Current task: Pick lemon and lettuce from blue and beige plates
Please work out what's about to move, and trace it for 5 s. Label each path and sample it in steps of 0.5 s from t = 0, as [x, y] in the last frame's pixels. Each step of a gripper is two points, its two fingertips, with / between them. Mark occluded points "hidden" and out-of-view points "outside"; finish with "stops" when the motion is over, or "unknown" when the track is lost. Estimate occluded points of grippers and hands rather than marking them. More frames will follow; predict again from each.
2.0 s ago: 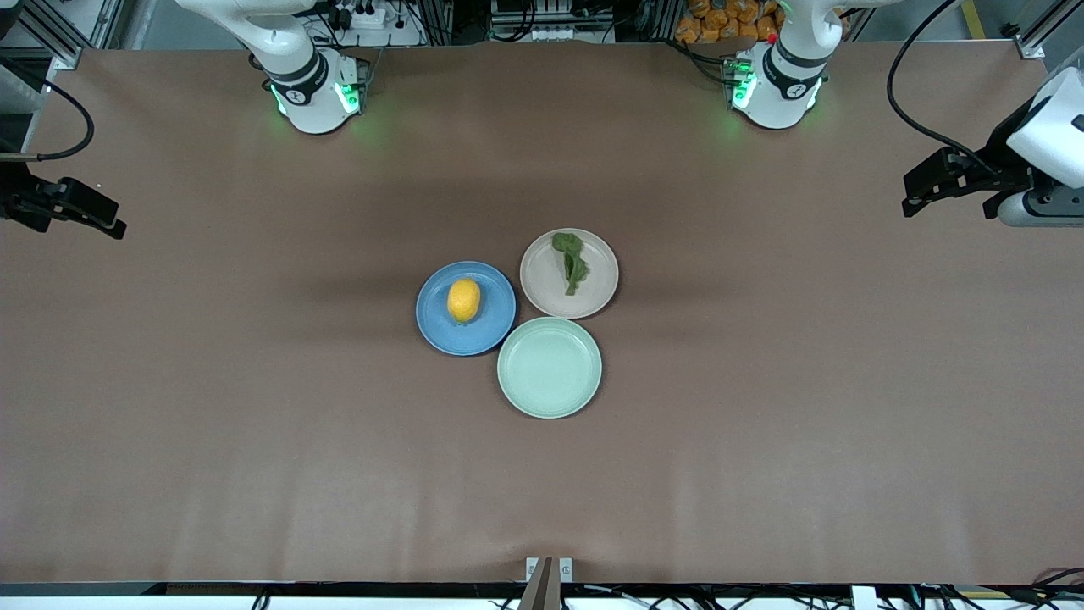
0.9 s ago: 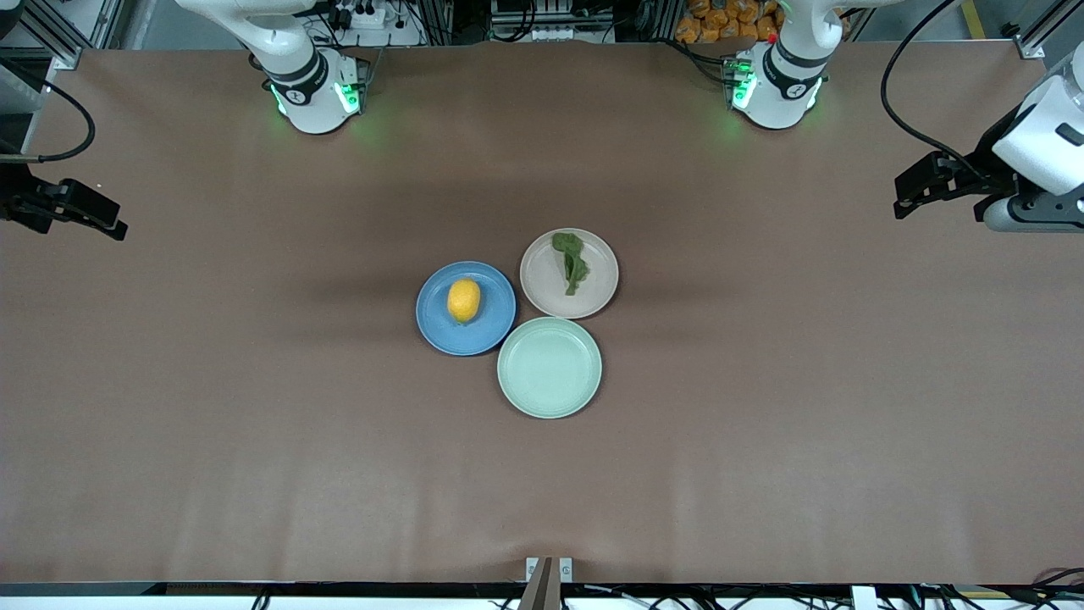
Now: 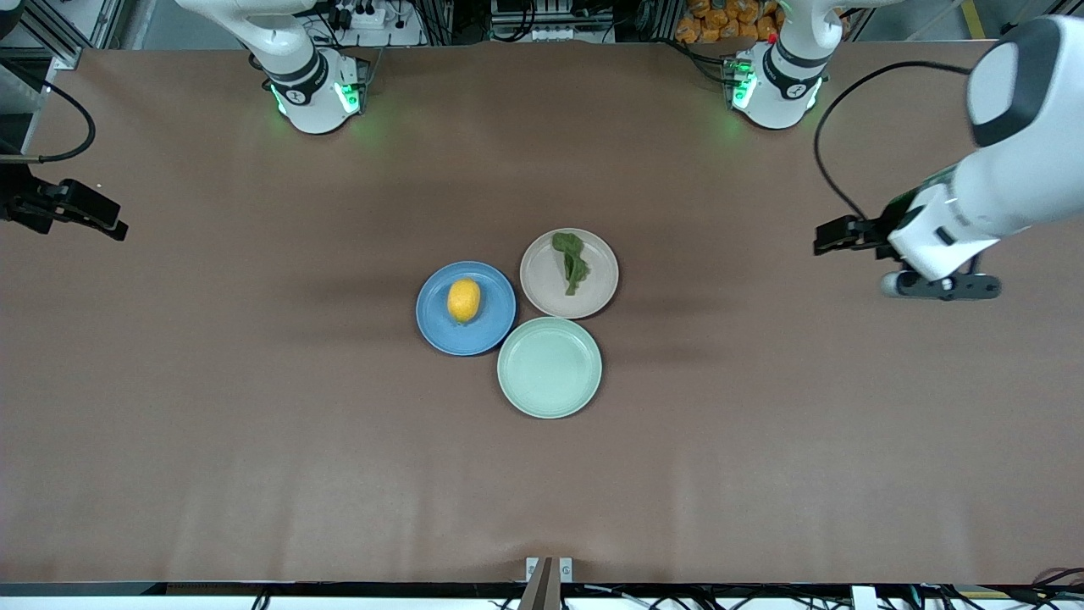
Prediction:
green lettuce leaf: [571, 261] [571, 261] [571, 261] [571, 261] [571, 261] hidden hidden hidden hidden hidden [615, 300]
robot's left gripper: [818, 251]/[875, 253] [750, 260]/[803, 259] [672, 254]/[721, 249] [619, 250]/[665, 239] [587, 252]/[628, 236] [567, 257]/[605, 240] [561, 260]/[599, 242] [556, 267]/[592, 248] [564, 263]/[578, 255] [571, 262]/[573, 261] [591, 281]/[593, 280]
robot's right gripper: [54, 228]/[123, 234] [79, 230]/[148, 232] [176, 249]/[242, 243] [276, 264]/[337, 260] [335, 286]/[390, 284] [378, 289]/[429, 293] [422, 295]/[468, 302] [426, 290]/[469, 299] [435, 283]/[477, 293] [446, 279]/[486, 291] [447, 282]/[486, 294]

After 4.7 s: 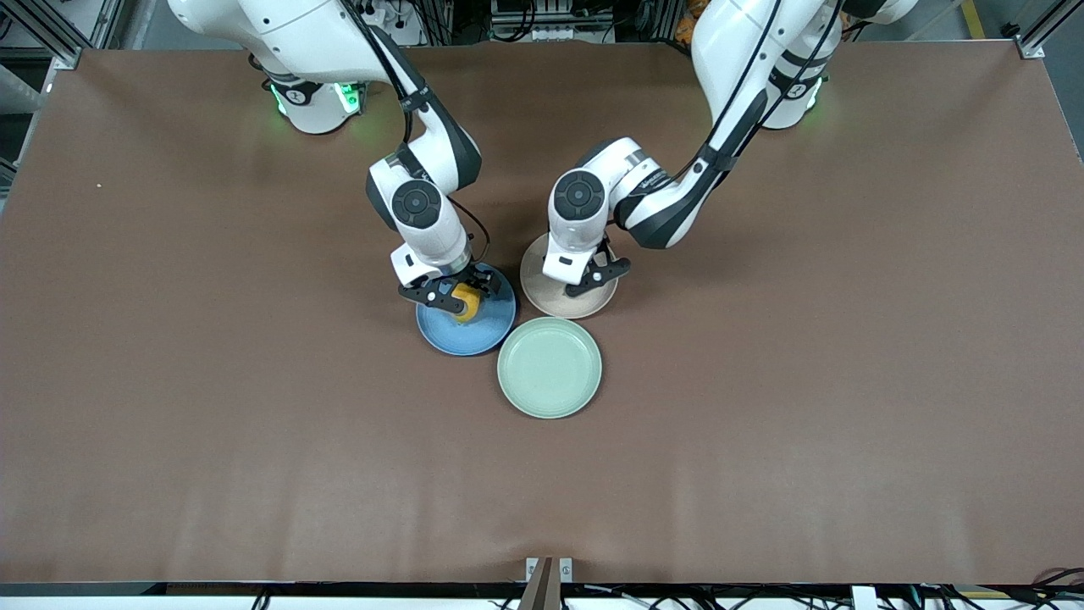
yellow lemon: [464, 300] [464, 300] [464, 300] [465, 301] [466, 303] [462, 309] [453, 318] [415, 339] [364, 357] [314, 364] [279, 357]
green lettuce leaf: hidden [615, 300] [665, 331] [717, 355] [761, 366] [781, 368] hidden hidden [772, 371] stops
robot's left gripper: [574, 262]/[576, 261] [608, 298]/[610, 297] [658, 323]/[660, 322] [710, 351]/[712, 350] [776, 371]/[779, 370] [783, 370]/[791, 370] [754, 367]/[796, 369] [750, 355]/[802, 357] [766, 318]/[819, 317] [785, 286]/[839, 284] [805, 284]/[864, 282]
robot's right gripper: [447, 281]/[486, 293] [448, 283]/[486, 296] [450, 286]/[488, 299] [457, 291]/[486, 302] [462, 294]/[483, 302] [460, 295]/[481, 303] [451, 305]/[473, 314] [411, 322]/[435, 329] [364, 339]/[390, 344] [305, 349]/[331, 350] [267, 345]/[293, 343]

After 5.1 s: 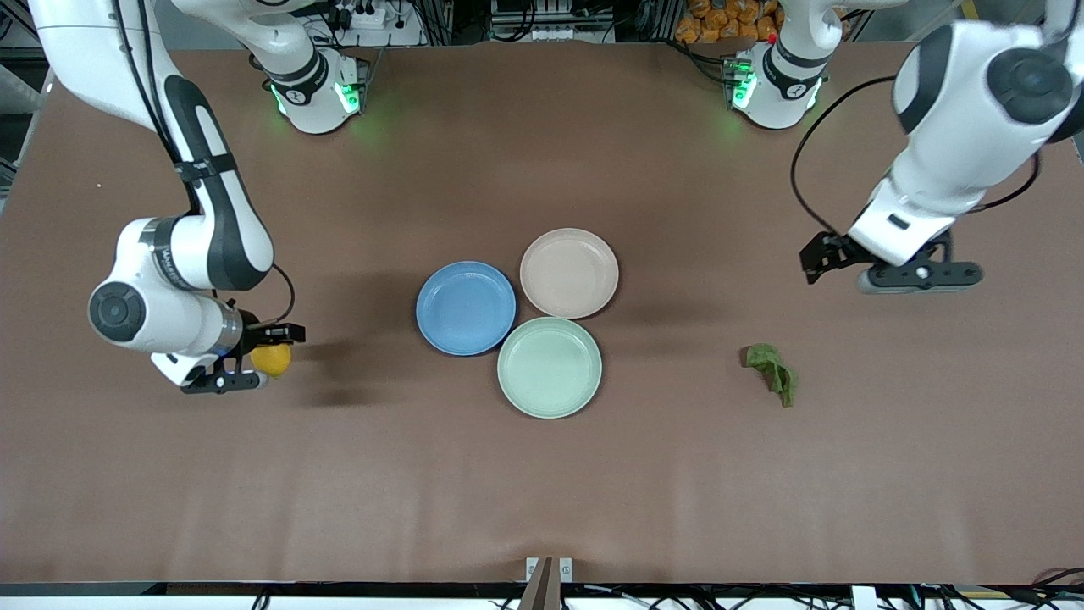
yellow lemon: [271, 356] [264, 343] [262, 336] stops
robot's left gripper: [813, 279]/[874, 277] [844, 252]/[912, 249] [856, 227]/[927, 227] [851, 216]/[922, 218] stops
robot's right gripper: [267, 342]/[292, 339] [255, 329]/[280, 325] [256, 325]/[280, 321] [256, 324]/[280, 320] [259, 325]/[283, 321] [251, 325]/[293, 320] [241, 331]/[284, 325] [220, 336]/[265, 329] [191, 316]/[239, 308] [180, 300]/[232, 296] [118, 279]/[180, 276]

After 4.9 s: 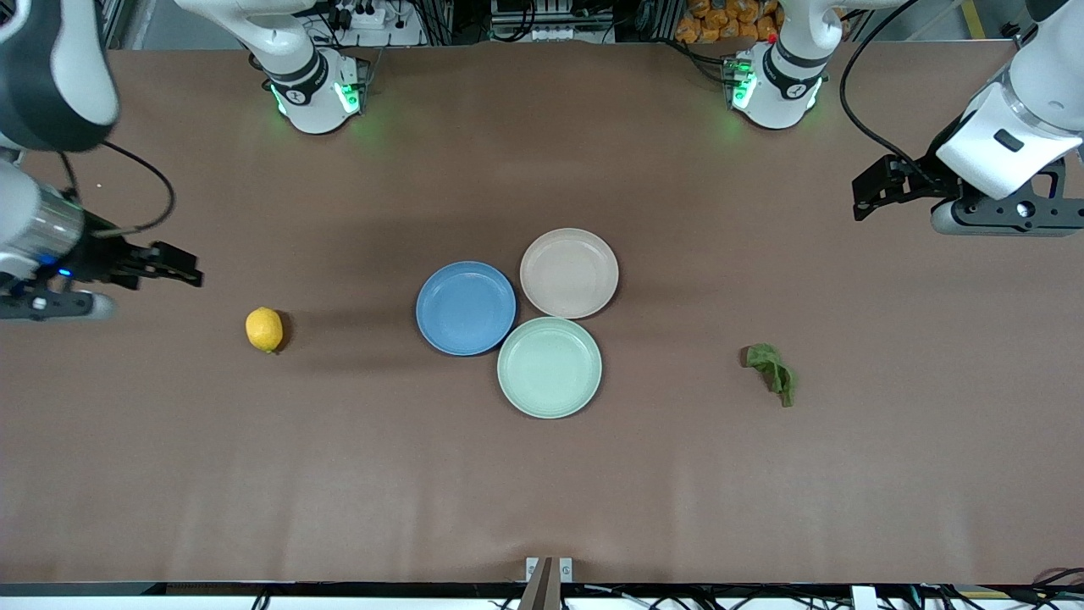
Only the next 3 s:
robot's right gripper: [137, 283]/[196, 280] [78, 259]/[146, 257] [42, 235]/[113, 235] [53, 220]/[122, 220] [54, 225]/[122, 226] [62, 227]/[130, 226] [65, 219]/[133, 218]

